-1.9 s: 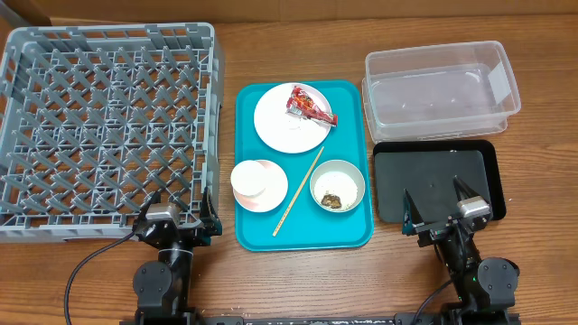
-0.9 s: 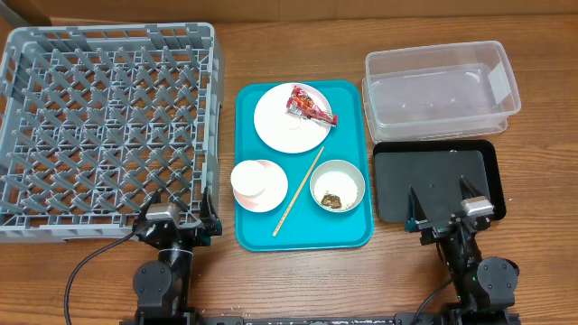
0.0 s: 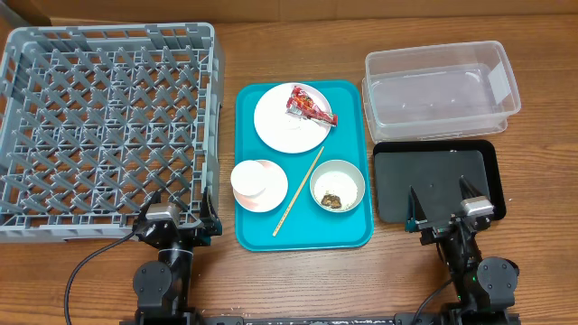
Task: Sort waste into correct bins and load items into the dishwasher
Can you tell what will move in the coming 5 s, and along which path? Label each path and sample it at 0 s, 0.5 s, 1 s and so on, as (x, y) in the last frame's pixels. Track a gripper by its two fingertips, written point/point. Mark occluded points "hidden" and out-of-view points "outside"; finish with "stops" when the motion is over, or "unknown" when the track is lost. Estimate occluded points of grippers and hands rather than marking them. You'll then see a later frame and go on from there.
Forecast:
robot's left gripper: (160, 193)/(206, 189) (160, 193)/(206, 189) (160, 193)/(206, 189) (161, 197)/(207, 192) (151, 204)/(201, 197) (153, 198)/(203, 190) stops
robot's right gripper: (411, 188)/(459, 179) (411, 188)/(459, 179) (411, 188)/(459, 179) (411, 187)/(456, 181) (414, 171)/(460, 166) (401, 129)/(446, 130) (392, 120)/(435, 120) (361, 108)/(406, 98) (300, 115)/(338, 99) (288, 144)/(312, 132) (291, 132)/(315, 120)

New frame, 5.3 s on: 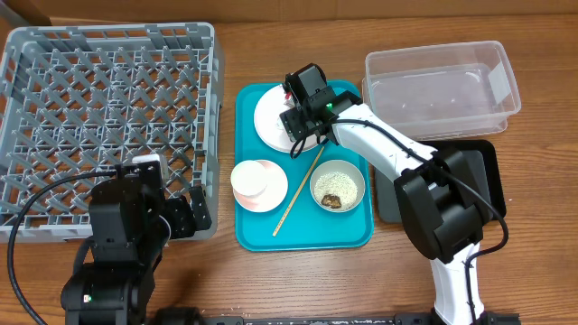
crumpled white napkin: (291, 127) (290, 128) (314, 96) (381, 64) (430, 89) (433, 89) (433, 89) (433, 89) (433, 89) (433, 89) hidden
red snack wrapper: (310, 107) (309, 105) (307, 102) (307, 101) (307, 101) (307, 101) (307, 102) (304, 104) (304, 106) (364, 57) (396, 48)
robot's right gripper: (291, 123)/(316, 111) (300, 126)/(311, 121) (312, 111)/(313, 111) (411, 62)/(418, 64) (363, 67)/(390, 68) (304, 101)/(327, 89) (302, 124)/(319, 115) (301, 131)/(319, 122) (313, 130)/(313, 130) (336, 97)/(336, 97) (415, 79)/(416, 80)

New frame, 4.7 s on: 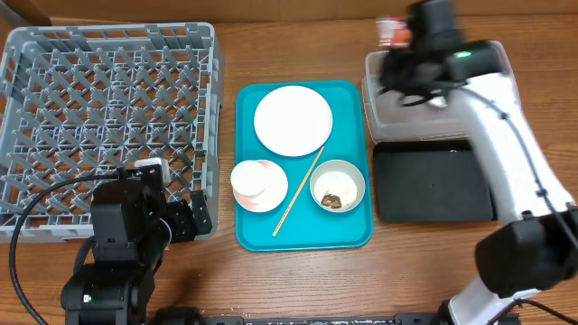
red snack wrapper: (394, 32) (397, 59) (400, 85) (402, 101) stops
light grey bowl: (337, 186) (337, 186) (337, 186) (337, 186) (337, 186) (337, 185) (339, 178) (370, 159) (403, 167) (422, 171) (445, 163)
brown food scrap: (331, 200) (331, 200) (331, 200) (331, 200) (332, 201) (333, 202) (337, 194) (369, 172) (413, 180) (434, 197) (448, 204)
white rice: (336, 190) (336, 190) (336, 190) (336, 190) (336, 190) (337, 190) (339, 183) (372, 165) (411, 178) (426, 194) (432, 191)
robot's right gripper: (396, 77)/(396, 78) (402, 66)/(429, 81) (401, 104)/(430, 116) (325, 164)/(354, 158) (302, 184)/(323, 178) (312, 191)/(317, 190) (319, 184)/(319, 184) (352, 143)/(352, 143) (396, 155)/(396, 155) (424, 153)/(424, 154) (456, 149)/(456, 149)

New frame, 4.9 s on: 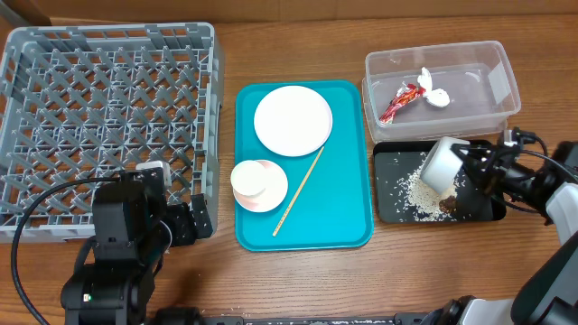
light grey bowl: (443, 164) (453, 159) (452, 158) (452, 158) (449, 158) (418, 172) (396, 172) (366, 126) (326, 97) (301, 125) (296, 128)
robot's right gripper: (451, 149)/(451, 149) (463, 143)/(463, 143) (464, 143)/(463, 143) (463, 143)/(463, 143) (457, 145)/(457, 145) (433, 146)/(433, 147) (386, 162)/(386, 163) (347, 141)/(348, 141) (302, 109)/(303, 109) (285, 145)/(290, 140) (278, 149)/(299, 133)

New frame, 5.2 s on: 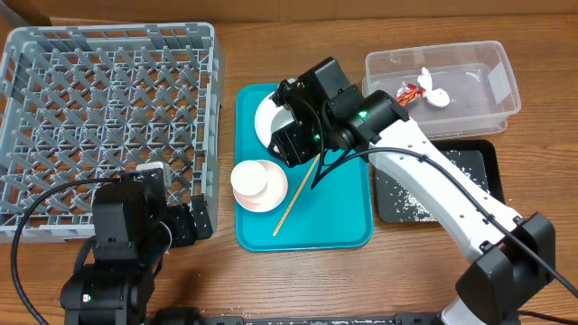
white cup: (249, 179) (249, 179) (251, 181) (279, 161) (309, 118) (288, 134) (278, 138) (278, 138) (280, 137) (284, 135) (285, 133)
robot's left gripper: (155, 209)/(205, 200) (155, 208)/(205, 200) (155, 208)/(205, 200) (156, 208)/(206, 200) (209, 149)/(248, 155) (264, 129)/(281, 152) (288, 135)/(298, 163) (289, 137)/(298, 162) (289, 137)/(298, 161) stops
robot's right gripper: (272, 152)/(294, 138) (264, 162)/(286, 156) (262, 187)/(270, 185) (298, 156)/(298, 156) (320, 131)/(320, 131) (300, 137)/(300, 137) (290, 144)/(290, 144) (291, 145)/(291, 145) (294, 144)/(294, 144) stops

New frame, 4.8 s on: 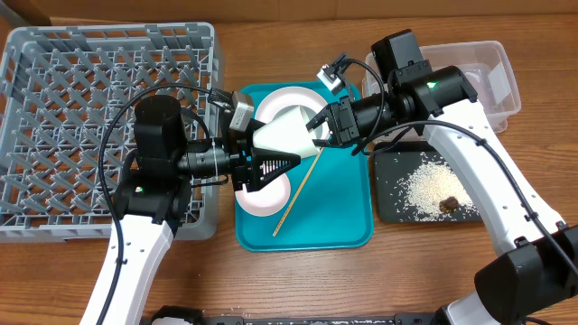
white cup: (285, 134) (285, 133) (230, 143) (125, 168) (129, 174) (133, 180) hidden hidden (133, 180) stops
small pink dish: (263, 190) (263, 190) (263, 190) (263, 190) (263, 190) (263, 190) (263, 190) (261, 189) (259, 188) (252, 162) (189, 116)
robot's left gripper: (288, 136)/(298, 158) (283, 137)/(295, 154) (218, 161)/(241, 160) (115, 199)/(144, 183) (115, 194)/(141, 179) (114, 190)/(154, 164) (185, 149)/(231, 142) (258, 176)/(298, 186) (283, 200)/(283, 200) (274, 163)/(274, 163) (205, 119)/(205, 119)
robot's right gripper: (297, 142)/(297, 142) (299, 144)/(303, 145) (345, 137)/(360, 140) (420, 144)/(441, 150) (435, 146)/(456, 152) stops

